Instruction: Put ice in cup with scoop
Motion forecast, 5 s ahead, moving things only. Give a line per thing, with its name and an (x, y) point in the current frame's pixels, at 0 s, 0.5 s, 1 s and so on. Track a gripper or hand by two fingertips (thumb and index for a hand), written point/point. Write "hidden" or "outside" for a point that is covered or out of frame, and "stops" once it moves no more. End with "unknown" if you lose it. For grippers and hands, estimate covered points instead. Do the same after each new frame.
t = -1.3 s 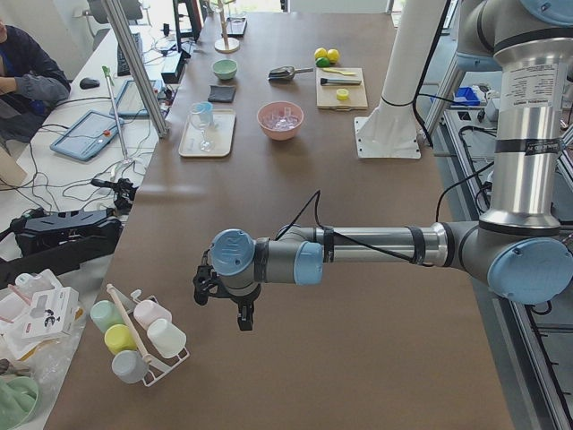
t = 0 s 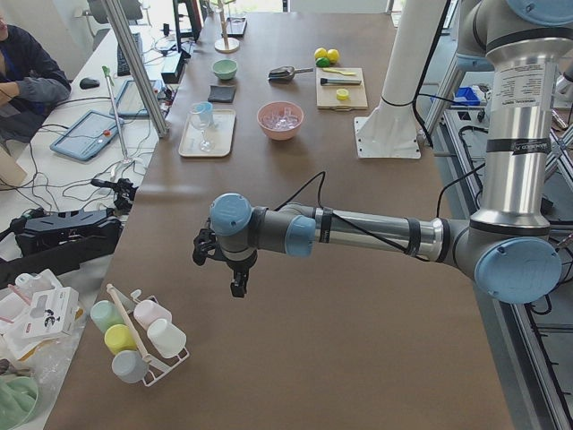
metal scoop: (286, 73) (286, 73) (286, 73) (286, 73) (286, 73) (285, 73) (285, 73) (284, 73) (277, 66) (268, 58) (268, 57)
person's hand: (2, 89)/(0, 99) (8, 103)/(7, 113) (13, 117)/(14, 127) (19, 130)/(20, 140) (19, 130)/(20, 140) (19, 130)/(20, 140) (19, 130)/(20, 140) (19, 130)/(20, 140) (12, 113)/(12, 123) (5, 93)/(3, 103) outside
robot's left gripper: (242, 290)/(249, 260) (238, 237)/(252, 214) (249, 196)/(267, 180) (257, 177)/(278, 167) (259, 164)/(280, 158) (263, 152)/(283, 149) (266, 146)/(286, 146) (266, 143)/(286, 145) (267, 140)/(287, 140) (272, 138)/(291, 138) (271, 138)/(291, 138)
robot's right gripper: outside (282, 3)/outside (283, 20)/(285, 13) (292, 46)/(293, 39) (303, 64)/(303, 56) (307, 70)/(306, 61) (309, 72)/(308, 64) (308, 69)/(308, 66) (302, 60)/(301, 58) (292, 52)/(291, 50) (285, 48)/(282, 46)

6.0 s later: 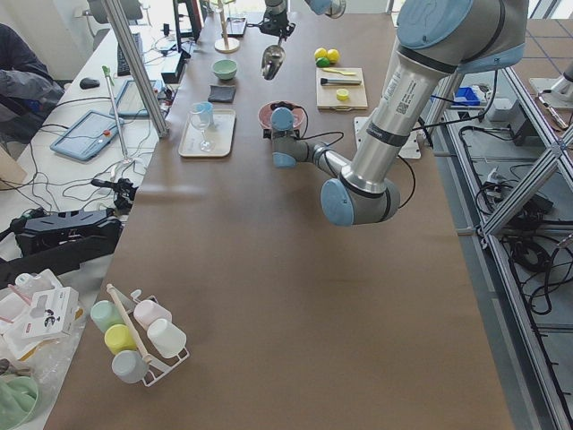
metal scoop: (273, 60) (281, 72) (283, 79) (282, 85) (281, 90) (280, 95) (278, 101) (275, 106) stops
robot's right gripper: (286, 32)/(282, 31) (286, 37)/(281, 37) (288, 45)/(284, 45) (288, 51)/(283, 51) (288, 55)/(283, 55) (287, 62)/(282, 62) (286, 70)/(282, 70) (286, 80)/(282, 79) stops

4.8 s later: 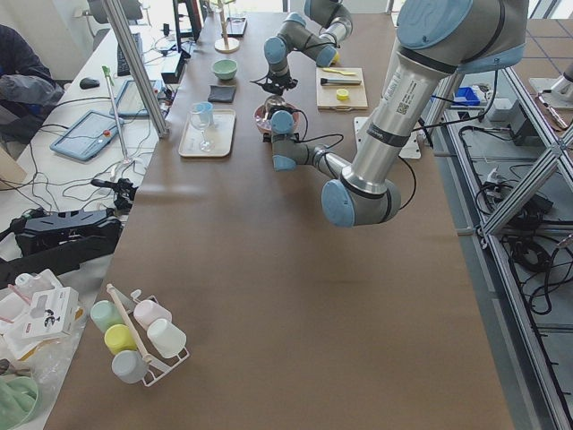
metal scoop: (275, 107) (274, 107) (273, 107) (272, 107) (271, 107) (271, 107) (270, 102) (269, 98) (265, 90) (251, 80) (233, 70)
robot's left gripper: (270, 141)/(290, 142) (265, 144)/(285, 144) (262, 139)/(281, 139) (262, 138)/(282, 138) (263, 141)/(283, 140) (263, 140)/(283, 140) (263, 141)/(283, 141) (263, 139)/(282, 139) (263, 139)/(282, 139) (259, 141)/(279, 140) (245, 153)/(266, 149)
robot's right gripper: (288, 83)/(284, 81) (288, 84)/(283, 82) (287, 86)/(283, 84) (287, 87)/(283, 85) (287, 88)/(283, 86) (288, 89)/(284, 87) (289, 87)/(285, 85) (288, 88)/(284, 86) (288, 84)/(285, 82) (274, 73)/(271, 71) (260, 63)/(259, 61)

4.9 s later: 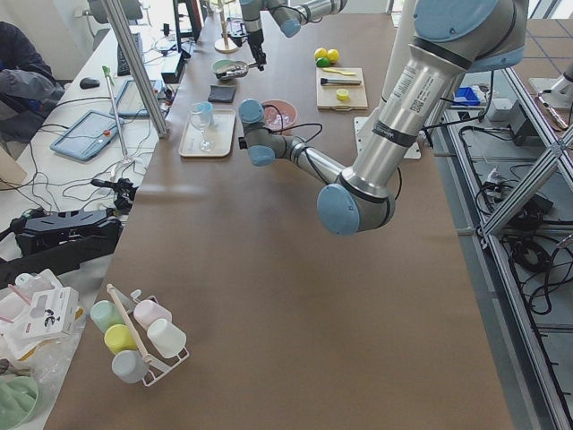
metal scoop: (235, 70) (229, 72) (223, 74) (218, 76) (218, 80) (217, 83) (217, 85) (216, 81) (215, 76) (219, 69) (237, 53)
robot's left gripper: (248, 149)/(270, 146) (226, 177)/(248, 167) (211, 218)/(231, 199) (224, 259)/(238, 233) (243, 292)/(251, 262) (255, 309)/(260, 277) (253, 309)/(258, 277) (249, 305)/(256, 273) (246, 302)/(254, 270) stops
robot's right gripper: (262, 64)/(260, 62) (254, 62)/(252, 60) (248, 61)/(246, 58) (245, 61)/(243, 59) (243, 64)/(242, 62) (241, 66)/(239, 63) (241, 64)/(239, 62) (241, 61)/(239, 59) (240, 58)/(238, 56) (240, 45)/(238, 43) (259, 32)/(257, 30)

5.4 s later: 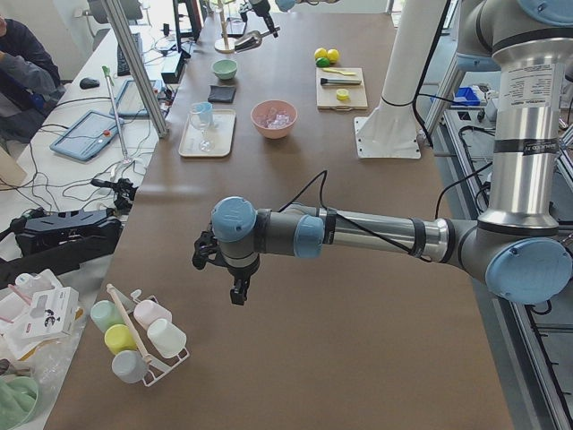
metal scoop: (252, 40) (260, 47) (268, 54) (275, 61) (279, 66) (279, 70) stops
person's hand: outside outside outside (14, 118)/(14, 127) (17, 121)/(16, 129) (17, 121)/(16, 129) (17, 121)/(16, 129) (17, 121)/(16, 129) (15, 114)/(14, 122) (8, 92)/(6, 101) (2, 74)/(0, 83)
robot's right gripper: (278, 28)/(277, 26) (287, 34)/(287, 31) (297, 48)/(297, 45) (301, 56)/(301, 53) (304, 59)/(304, 57) (304, 66)/(304, 63) (305, 68)/(305, 65) (305, 70)/(305, 65) (294, 63)/(295, 52) (271, 24)/(276, 15) outside

